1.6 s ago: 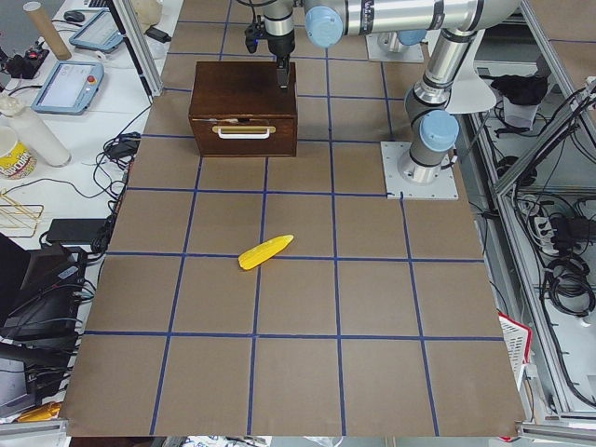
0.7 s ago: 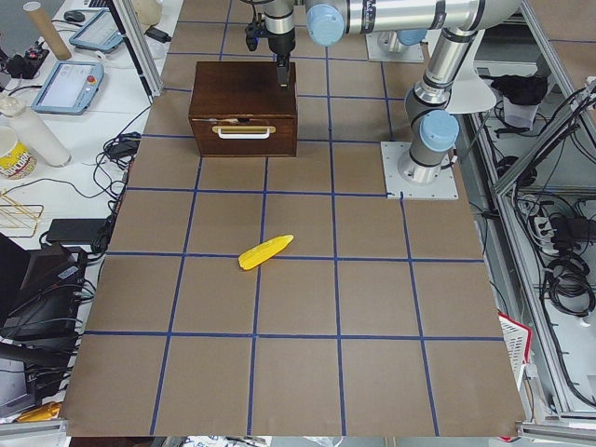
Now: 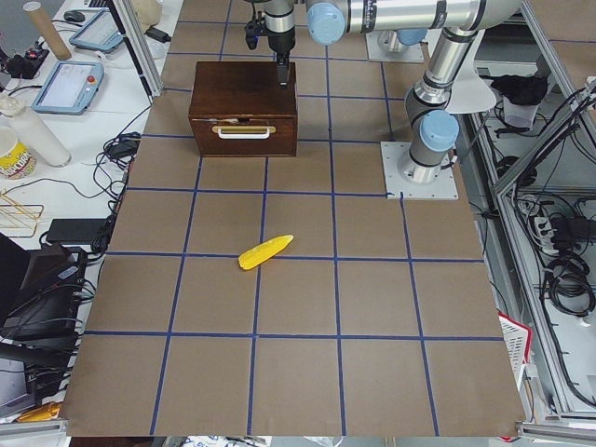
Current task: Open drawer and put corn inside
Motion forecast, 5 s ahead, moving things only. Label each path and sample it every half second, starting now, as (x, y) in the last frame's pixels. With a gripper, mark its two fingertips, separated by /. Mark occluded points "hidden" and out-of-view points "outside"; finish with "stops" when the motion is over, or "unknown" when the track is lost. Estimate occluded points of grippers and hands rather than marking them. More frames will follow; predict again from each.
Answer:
robot's left gripper: (285, 89)/(286, 69) (284, 89)/(285, 70) (281, 91)/(281, 71) (276, 96)/(275, 76) (266, 119)/(266, 96) (257, 145)/(257, 122) (249, 154)/(249, 129) (247, 156)/(247, 132) (245, 157)/(244, 132) (245, 158)/(244, 133) (245, 162)/(245, 137)

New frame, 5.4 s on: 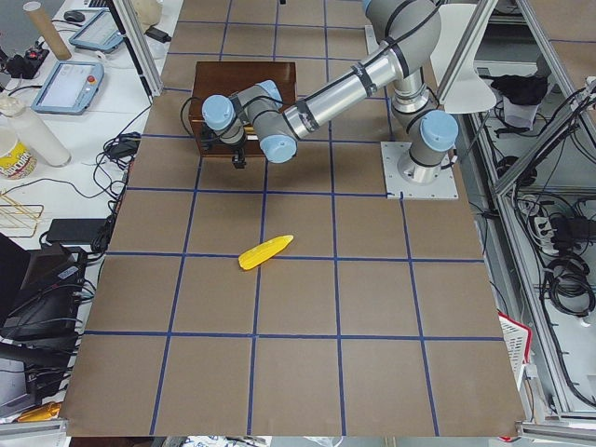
wooden drawer with white handle: (244, 129) (244, 130) (244, 132) (244, 134) (244, 138) (244, 141) (244, 144) (244, 145) (244, 147) stops
robot's left gripper: (244, 163)/(244, 139) (244, 168)/(245, 144) (240, 169)/(242, 144) (240, 172)/(242, 148) (240, 176)/(242, 152) (241, 184)/(243, 159) (240, 187)/(243, 162) (240, 188)/(243, 163) (239, 192)/(243, 167) stops

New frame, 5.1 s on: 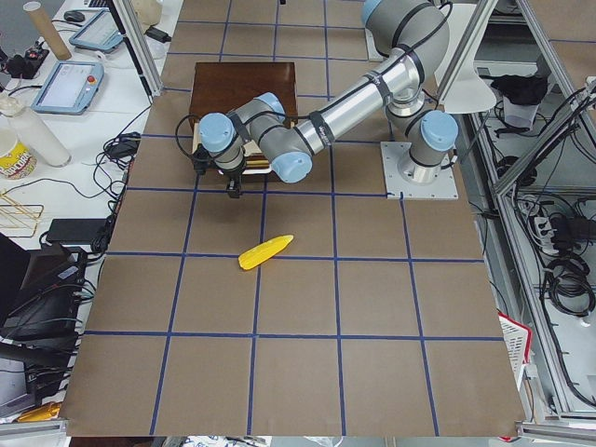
yellow corn cob: (264, 251) (264, 251) (264, 251) (264, 251) (264, 251) (264, 252) (263, 252) (260, 251) (251, 228) (244, 202) (246, 169)
robot's left gripper: (239, 193)/(242, 166) (241, 211)/(241, 182) (252, 233)/(247, 205) (259, 244)/(250, 218) (262, 259)/(253, 234) (266, 265)/(257, 241) (265, 263)/(258, 246) (259, 258)/(256, 250) (250, 242)/(247, 235) (239, 208)/(238, 201) (237, 164)/(236, 157)

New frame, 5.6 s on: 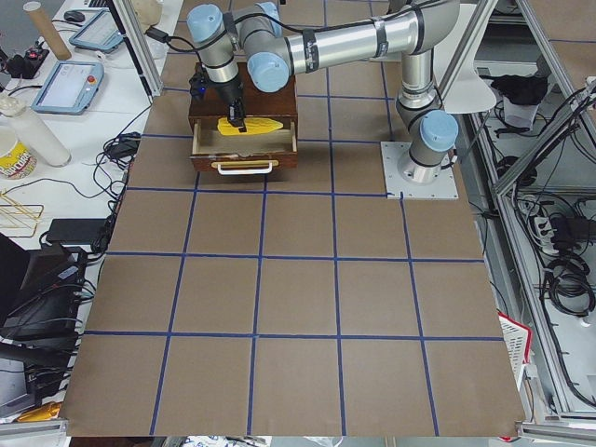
yellow corn cob: (249, 126) (245, 132) (241, 138) (239, 142) stops
robot's left gripper: (243, 131)/(243, 125) (246, 140)/(247, 134) (237, 146)/(238, 140) (233, 147)/(233, 141) (236, 148)/(237, 137) (235, 146)/(238, 125) (237, 135)/(240, 113) (247, 115)/(248, 93) (257, 93)/(261, 73) (271, 87)/(274, 68) (280, 90)/(282, 72)

